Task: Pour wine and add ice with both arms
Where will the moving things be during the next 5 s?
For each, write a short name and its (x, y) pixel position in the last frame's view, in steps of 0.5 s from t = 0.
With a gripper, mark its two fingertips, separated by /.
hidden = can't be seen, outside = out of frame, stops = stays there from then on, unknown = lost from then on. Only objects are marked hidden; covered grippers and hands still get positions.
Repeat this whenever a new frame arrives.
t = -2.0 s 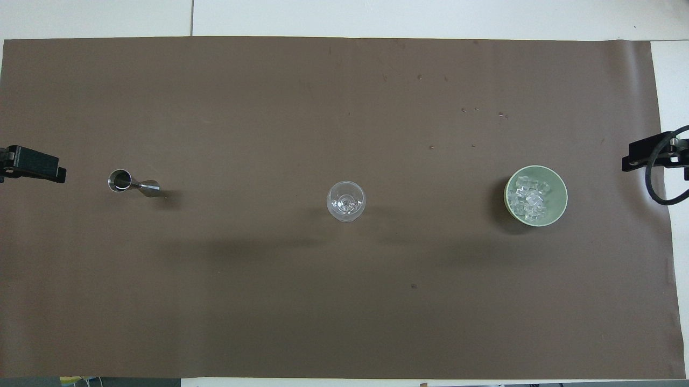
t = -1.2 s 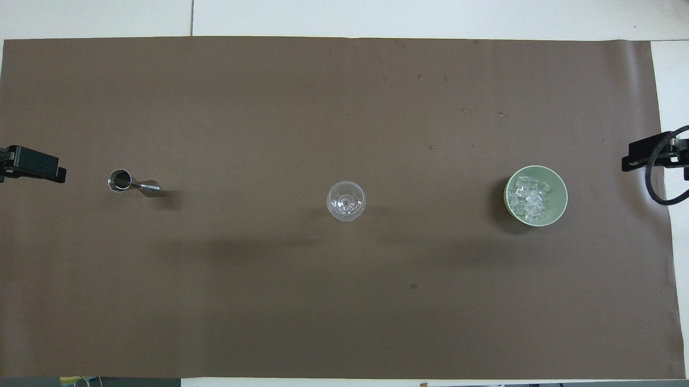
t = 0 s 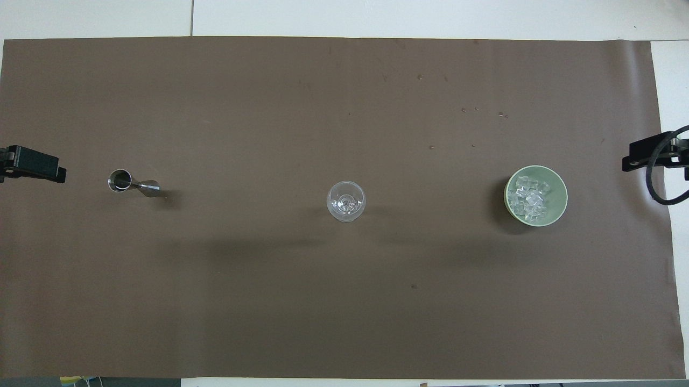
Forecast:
robot's left gripper: (58, 176)/(1, 176) (59, 170)/(2, 170) (81, 143)/(28, 143) (92, 129)/(48, 142) (82, 123)/(59, 163) (90, 152)/(77, 194) (76, 149)/(75, 192) (74, 156)/(82, 195) (99, 174)/(110, 210) (120, 171)/(135, 205) (128, 167)/(145, 199)

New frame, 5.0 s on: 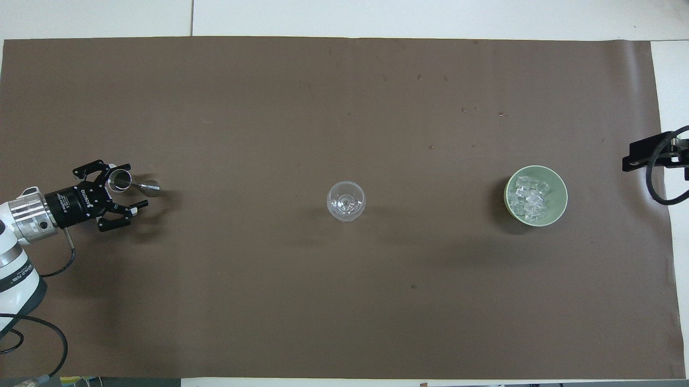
steel jigger: (134, 184) (133, 182) (121, 176) (135, 166) (184, 162) (249, 167) (293, 184) (312, 188) (320, 190) (323, 196) (325, 198)
robot's left gripper: (128, 167)/(145, 199) (134, 169)/(144, 187) (131, 172)/(135, 180) (136, 161)/(141, 170) (188, 156)/(192, 166) (253, 161)/(256, 172) (289, 181)/(290, 193) (301, 181)/(302, 192) stops

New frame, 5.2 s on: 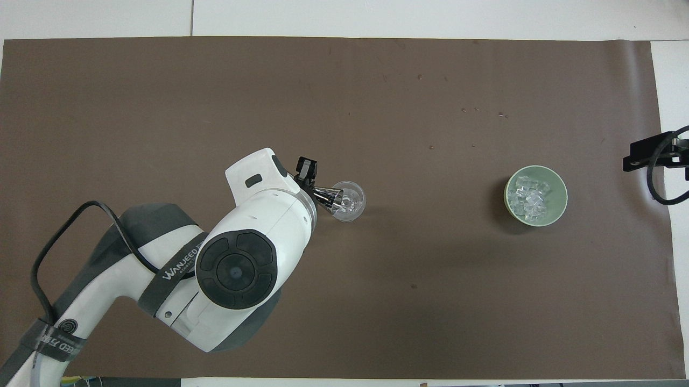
steel jigger: (326, 197) (325, 189) (326, 186) (332, 187) (316, 181) (266, 153) (180, 125) (129, 121) (127, 131) (129, 141) (128, 145)
robot's left gripper: (308, 180)/(305, 191) (305, 168)/(301, 178) (307, 164)/(302, 174) (312, 163)/(307, 173) (312, 176)/(309, 186) (267, 149)/(267, 160) (178, 124)/(182, 134) (131, 118)/(137, 126) (128, 124)/(134, 130) (132, 136)/(139, 141) (130, 140)/(137, 144)
robot's right gripper: outside/(629, 164) (688, 171)/(628, 164) (686, 170)/(626, 165) (685, 171)/(625, 165) (670, 166)/(613, 167) (594, 173)/(547, 182) (562, 177)/(525, 191) (554, 188)/(524, 199) (545, 197)/(521, 206) (549, 196)/(526, 206) (546, 197)/(529, 204)

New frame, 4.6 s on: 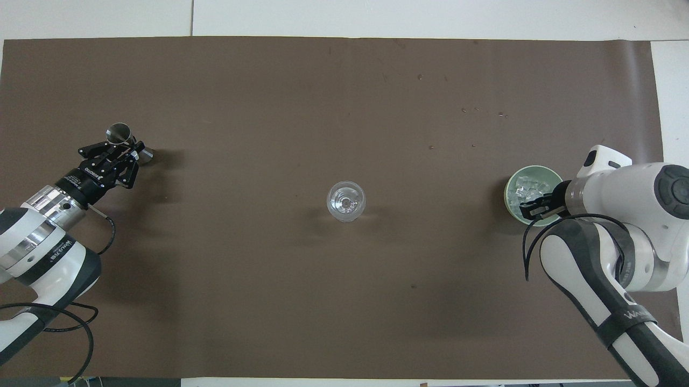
steel jigger: (129, 143) (128, 146) (130, 159) stops
robot's left gripper: (131, 137)/(139, 142) (129, 140)/(137, 145) (128, 142)/(143, 151) (110, 146)/(141, 167) (125, 163)/(150, 193) (95, 161)/(110, 198) (44, 132)/(43, 176) (74, 107)/(43, 144) (118, 108)/(72, 130) (69, 152)/(7, 159) (62, 170)/(2, 175)
robot's right gripper: (549, 196)/(526, 205) (546, 197)/(529, 204) (547, 197)/(532, 204) (545, 198)/(533, 203) (544, 199)/(534, 203) (550, 185)/(539, 189) (507, 174)/(494, 177) (404, 186)/(390, 187) (362, 195)/(349, 196) (355, 200)/(342, 201) (356, 201)/(343, 202)

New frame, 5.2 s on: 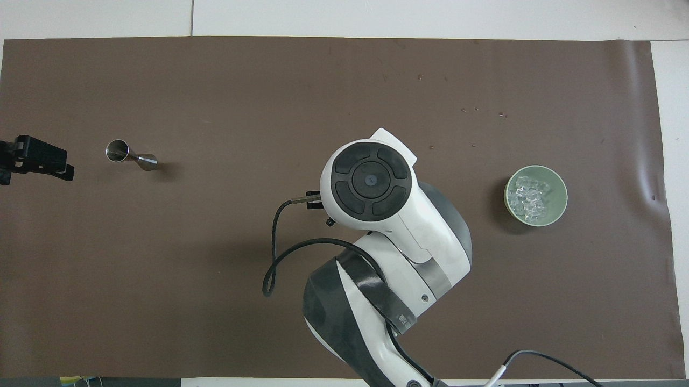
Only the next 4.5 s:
robot's right gripper: (359, 202)/(342, 203) (386, 189)/(363, 189) (535, 159)/(499, 161) (626, 160)/(564, 161) (661, 174)/(600, 176) (669, 176)/(608, 178) (674, 173)/(613, 174) (673, 172)/(612, 172) (682, 168)/(621, 167) (678, 167)/(618, 166)

